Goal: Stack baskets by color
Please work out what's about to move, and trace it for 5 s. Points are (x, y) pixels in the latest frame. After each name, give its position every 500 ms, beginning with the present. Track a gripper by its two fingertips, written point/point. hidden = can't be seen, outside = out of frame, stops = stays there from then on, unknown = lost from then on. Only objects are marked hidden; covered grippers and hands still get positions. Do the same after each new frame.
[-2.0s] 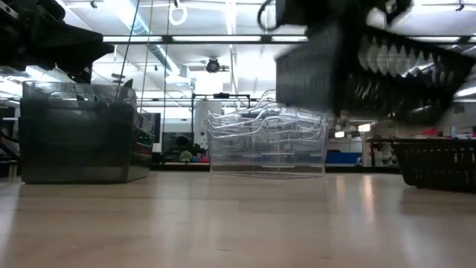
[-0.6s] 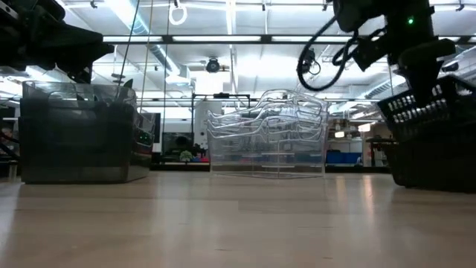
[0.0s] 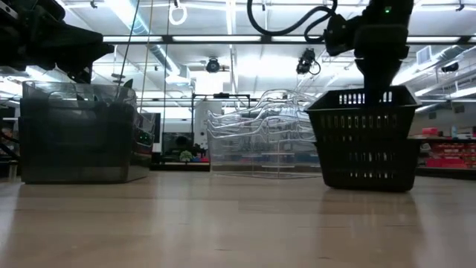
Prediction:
black slotted plastic basket: (363, 128) (393, 147) (394, 152) stops
black slotted plastic basket: (367, 162) (391, 162) stops
robot's right gripper: (369, 111)/(369, 111) (391, 129)/(391, 129) (398, 136)/(397, 137) (373, 110)/(370, 114) (417, 63)/(390, 79) outside outside outside outside outside outside

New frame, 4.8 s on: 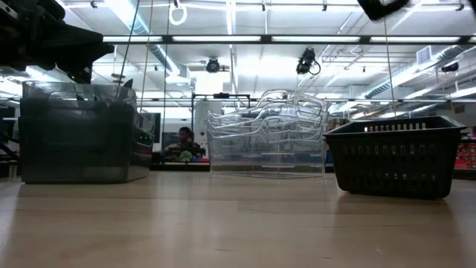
black slotted plastic basket: (394, 155) (394, 155) (394, 155) (397, 155) (407, 155) (418, 156) stops
black slotted plastic basket: (394, 162) (394, 162) (394, 162) (397, 163) (407, 164) (418, 165) stops
black slotted plastic basket: (387, 2) (402, 19) (366, 58) (392, 106) (408, 134) (417, 148) stops
robot's right gripper: outside (349, 15)/(348, 15) (334, 62)/(333, 63) (349, 98)/(347, 98) (367, 104)/(362, 104) (367, 103)/(340, 105) (341, 73)/(321, 75) (323, 83)/(314, 86) (351, 67)/(343, 74) (364, 56)/(355, 65) (369, 33)/(359, 47)

